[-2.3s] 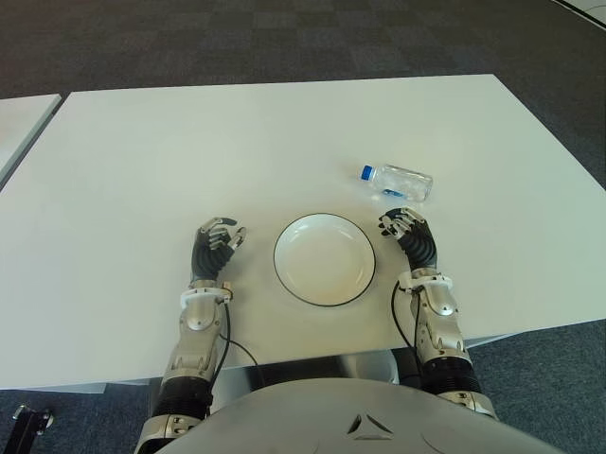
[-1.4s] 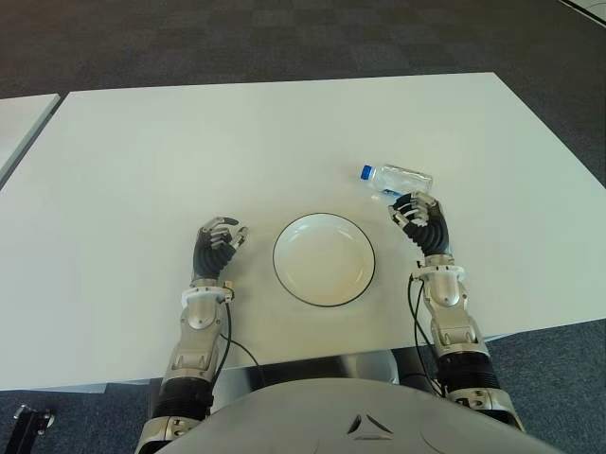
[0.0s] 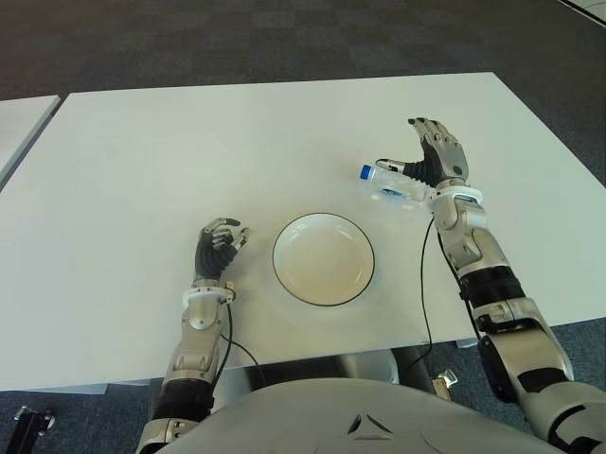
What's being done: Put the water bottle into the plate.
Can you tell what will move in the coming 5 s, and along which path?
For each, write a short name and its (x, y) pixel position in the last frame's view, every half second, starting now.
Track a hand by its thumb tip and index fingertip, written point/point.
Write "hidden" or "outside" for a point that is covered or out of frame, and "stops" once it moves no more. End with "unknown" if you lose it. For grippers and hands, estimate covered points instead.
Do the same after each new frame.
clear water bottle with blue cap: (399, 183) (399, 183) (397, 183) (391, 188) (391, 188) (392, 188) (393, 187) (396, 185) (396, 183) (392, 180) (384, 178)
right robot hand: (376, 163)/(408, 121) (370, 173)/(395, 143) (369, 187)/(393, 163) (364, 191)/(387, 167) (364, 193)/(388, 169) (366, 200)/(391, 172) (369, 203)/(394, 173) (371, 196)/(397, 173) (370, 190)/(397, 171) (365, 186)/(392, 169) (356, 184)/(385, 167)

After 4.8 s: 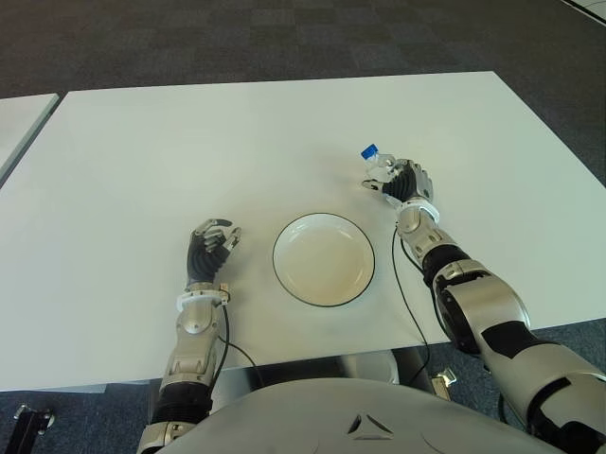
clear water bottle with blue cap: (390, 179) (379, 174) (367, 177) (351, 202) (338, 232) (330, 253) (328, 262) stops
right robot hand: (362, 184)/(389, 167) (350, 182)/(378, 160) (337, 194)/(363, 157) (323, 229)/(342, 178) (320, 264)/(325, 208) (321, 286)/(319, 231) (322, 295)/(317, 240) (322, 299)/(315, 242) (323, 299)/(302, 236) (321, 295)/(302, 233) (314, 287)/(301, 226)

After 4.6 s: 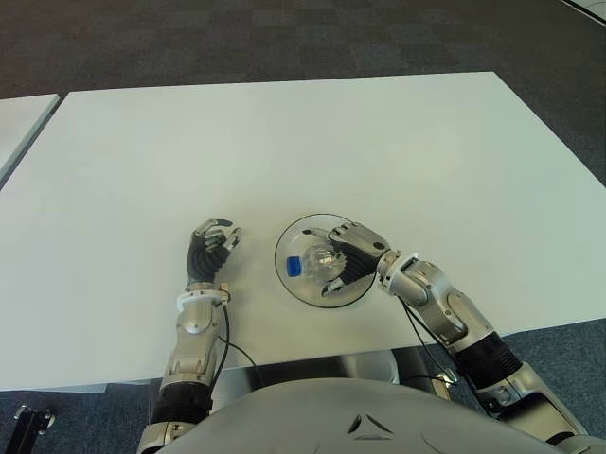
right robot hand: (321, 294)/(302, 232) (313, 285)/(301, 225) (305, 276)/(299, 215) (306, 273)/(302, 203) (310, 271)/(307, 194) (316, 261)/(329, 179) (322, 248)/(358, 161) (356, 223)/(396, 168) (384, 204)/(424, 174) (386, 211)/(413, 181) (383, 220)/(404, 189)

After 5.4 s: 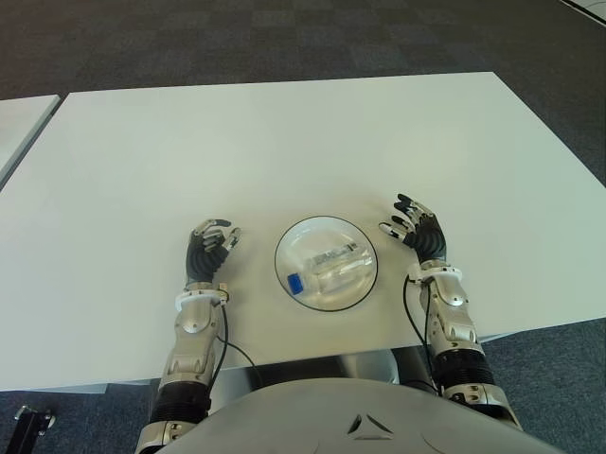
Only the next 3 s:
right robot hand: (379, 225)/(398, 196) (375, 227)/(389, 198) (372, 229)/(383, 201) (369, 232)/(377, 204) (368, 226)/(377, 204) (376, 213)/(383, 201) (376, 211)/(384, 199)

